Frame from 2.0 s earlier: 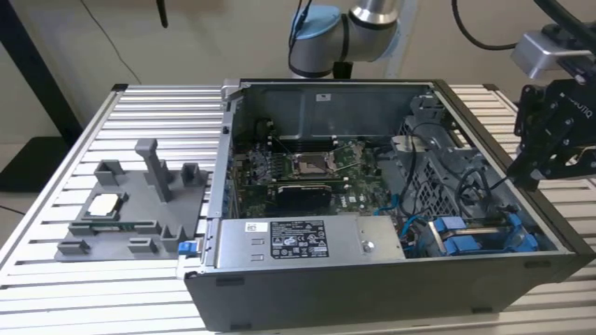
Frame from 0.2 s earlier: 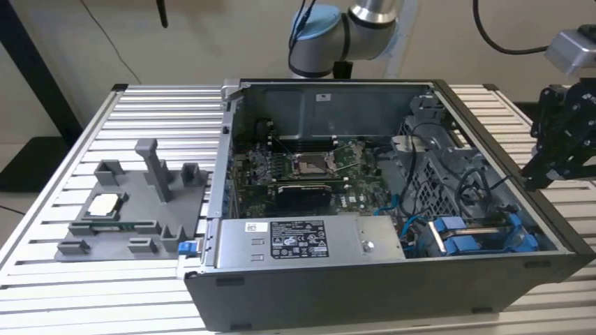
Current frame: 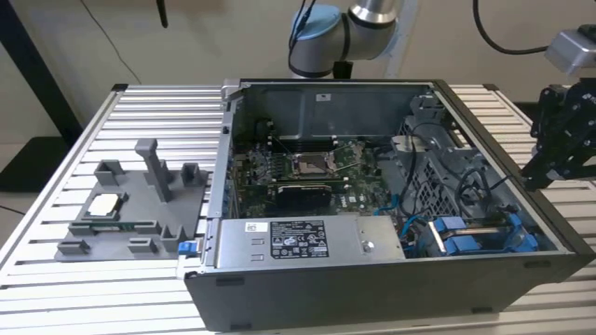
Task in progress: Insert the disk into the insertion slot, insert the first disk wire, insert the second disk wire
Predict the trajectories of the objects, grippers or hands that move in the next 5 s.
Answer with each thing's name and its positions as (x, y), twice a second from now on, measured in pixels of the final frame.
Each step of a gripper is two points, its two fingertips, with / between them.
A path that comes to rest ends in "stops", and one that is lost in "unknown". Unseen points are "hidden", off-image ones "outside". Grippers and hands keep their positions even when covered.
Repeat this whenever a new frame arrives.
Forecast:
black disk power cable: (481, 185) (481, 185) (481, 185) (480, 185) (478, 183) (476, 182) (471, 181) (467, 183) (465, 185) stops
gripper: (528, 176)/(535, 186) (526, 177)/(533, 188) (527, 180)/(531, 185) (528, 181)/(530, 184) (527, 177)/(530, 181) (519, 171)/(522, 175) (503, 171)/(505, 175) (485, 173)/(487, 176) (474, 176)/(476, 180) stops

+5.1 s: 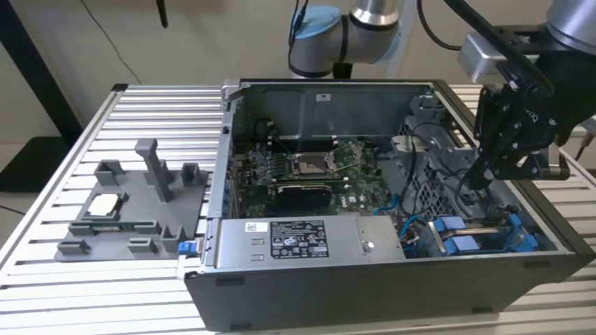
gripper: (476, 180)/(478, 184) (475, 189)/(477, 193) (473, 194)/(475, 198) (476, 196)/(478, 199) (478, 201)/(480, 204) (479, 204)/(481, 208) (479, 206)/(481, 209) (480, 207)/(482, 211) stops

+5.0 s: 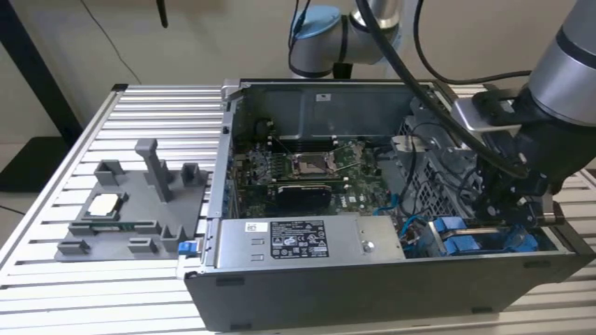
gripper: (482, 211)/(484, 215) (481, 212)/(483, 216) (481, 213)/(483, 217) (481, 213)/(483, 217) (482, 214)/(484, 218) (482, 214)/(483, 218) (480, 217)/(482, 221) (478, 215)/(481, 222) (479, 207)/(483, 217) (485, 198)/(490, 208) (493, 187)/(498, 197)

